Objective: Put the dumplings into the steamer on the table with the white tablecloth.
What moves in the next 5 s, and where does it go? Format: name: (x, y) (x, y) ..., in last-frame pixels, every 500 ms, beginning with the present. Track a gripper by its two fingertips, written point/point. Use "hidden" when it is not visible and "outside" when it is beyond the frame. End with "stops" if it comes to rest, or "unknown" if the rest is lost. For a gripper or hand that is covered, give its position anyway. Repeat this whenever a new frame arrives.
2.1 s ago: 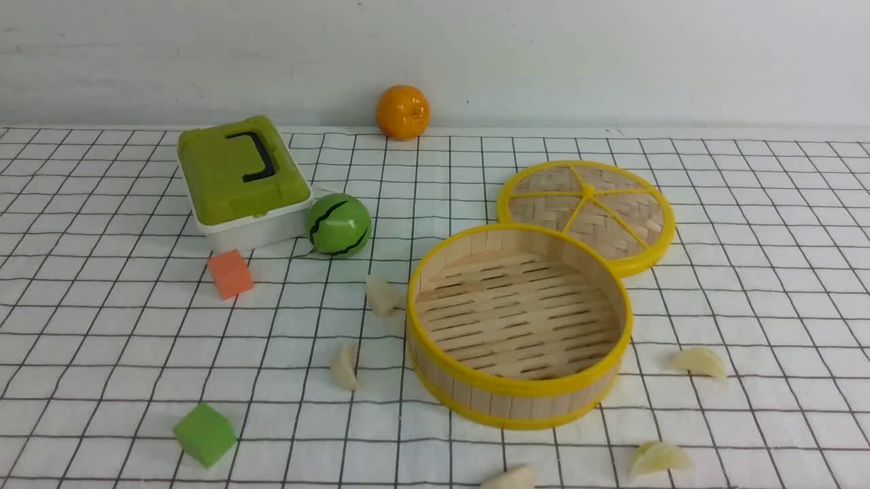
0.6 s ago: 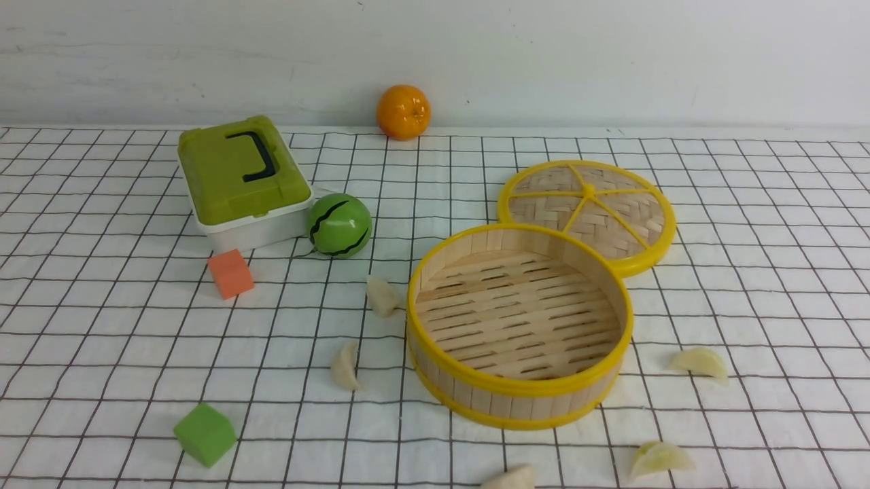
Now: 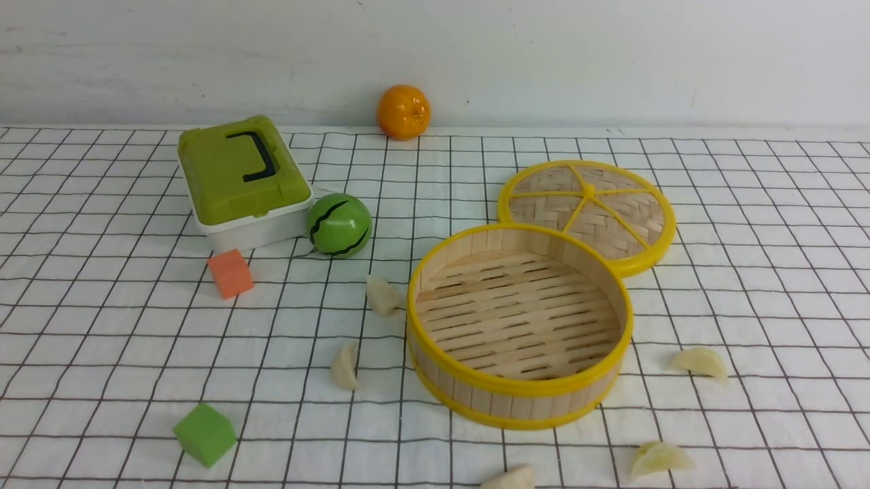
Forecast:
white dumpling: (383, 296) (383, 296) (383, 296) (383, 296) (383, 296) (383, 296) (383, 296) (380, 298) (386, 280) (441, 222) (541, 293)
robot's left gripper: outside outside/(17, 481) outside/(18, 464) outside/(10, 425) (74, 446)/(75, 446) (255, 271)/(284, 275) (335, 284)/(387, 281) (355, 294)/(400, 283) (363, 302)/(385, 299) (453, 197)/(480, 202) (534, 283)/(558, 286)
robot's right gripper: outside outside outside outside outside (794, 372)/(795, 371) (866, 486)/(868, 485) outside stops

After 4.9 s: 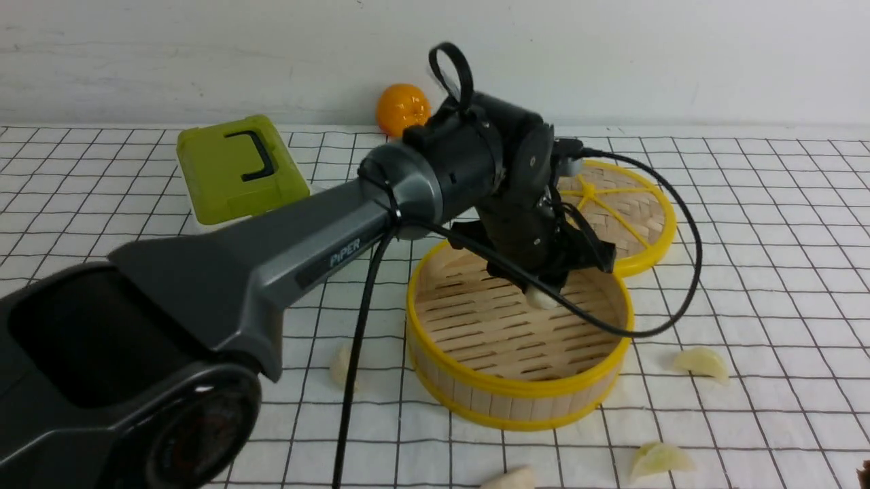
white dumpling: (345, 367) (345, 367) (345, 367) hidden hidden hidden hidden hidden hidden (506, 299) (506, 299)
robot's left gripper: (533, 280)/(558, 284) (531, 295)/(559, 299) (472, 215)/(522, 228) (273, 302)/(329, 308) (314, 361)/(363, 360) (342, 378)/(372, 377) (409, 246)/(426, 247) (490, 279)/(505, 279) (492, 307)/(510, 307) (429, 214)/(474, 222) (430, 437)/(469, 470)

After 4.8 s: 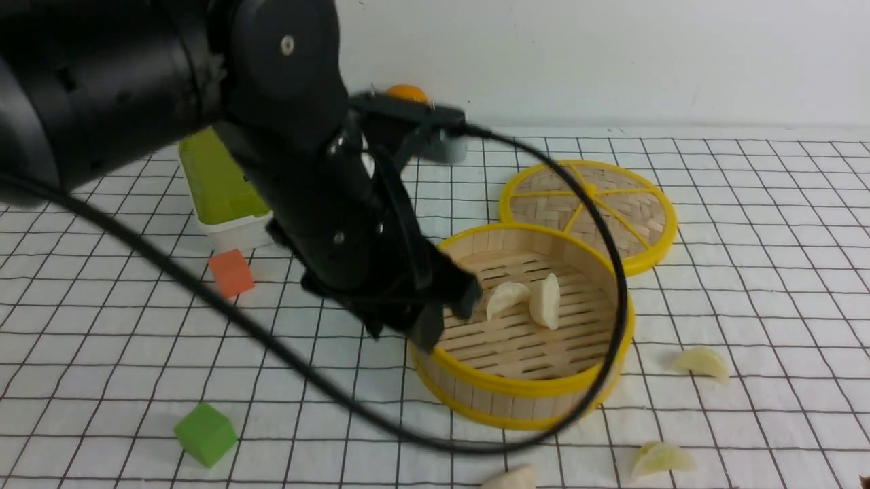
white dumpling: (510, 480) hidden hidden hidden (476, 284) (460, 293) (461, 305) stops
robot's left gripper: (384, 318)/(430, 338) (479, 456)/outside (494, 470)/outside (499, 477)/outside (465, 252)/(492, 258) (457, 297)/(480, 300) (446, 299)/(484, 306) (386, 187)/(418, 197) (262, 265)/(266, 267) outside outside
robot's right gripper: outside outside outside outside outside outside outside outside (858, 417)/(861, 413) (749, 466)/(748, 463) (688, 436)/(685, 415)

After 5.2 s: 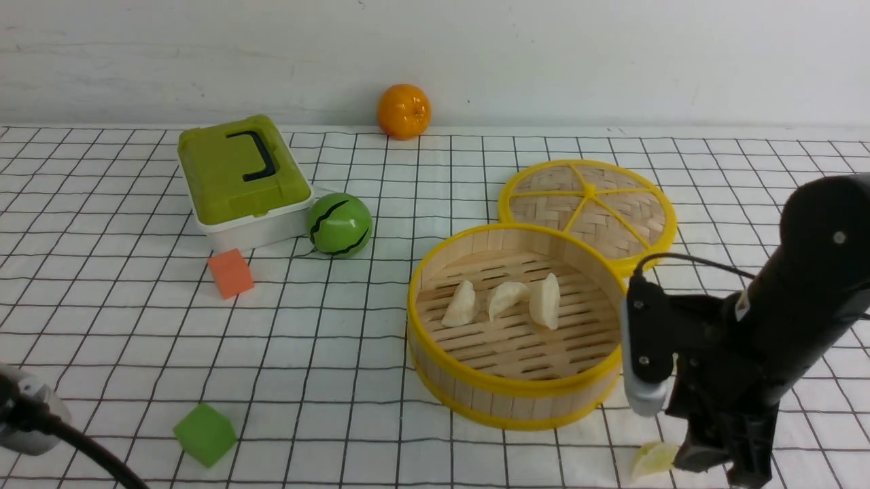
pale green dumpling: (661, 459) (661, 459) (594, 385) (534, 332) (503, 354) stops
pale green dumpling: hidden hidden hidden (700, 363) (700, 363) (700, 363) (700, 363) (700, 363) (698, 328) (653, 317) (582, 337)
robot's right gripper: (683, 461)/(676, 415) (659, 478)/(652, 441) (637, 390)/(639, 368) (519, 330)/(537, 316) (493, 369)/(519, 352) (566, 299)/(605, 275) (706, 336)/(740, 315) (697, 370)/(707, 337) (693, 367)/(699, 348) (590, 286)/(606, 269) (529, 340)/(548, 328)

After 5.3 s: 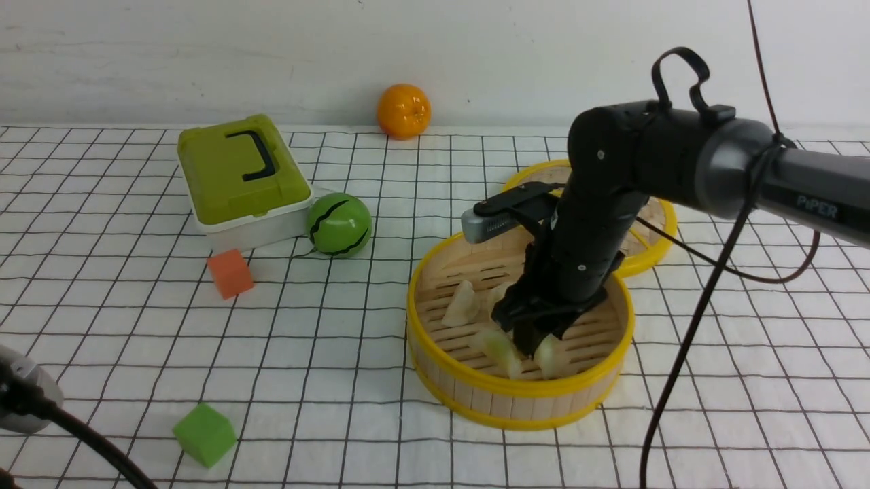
robot's right gripper: (521, 347)/(549, 330) (549, 297)/(573, 283) (679, 293)/(680, 291) (807, 314)/(809, 312) (836, 397)/(837, 395) outside outside outside outside stops

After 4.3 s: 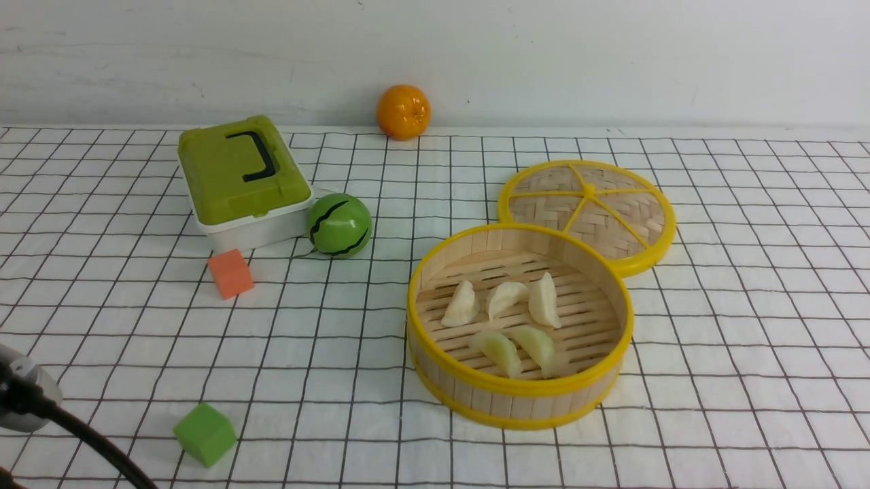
robot's left gripper: outside outside (102, 418)/(126, 427) outside outside outside outside outside outside stops

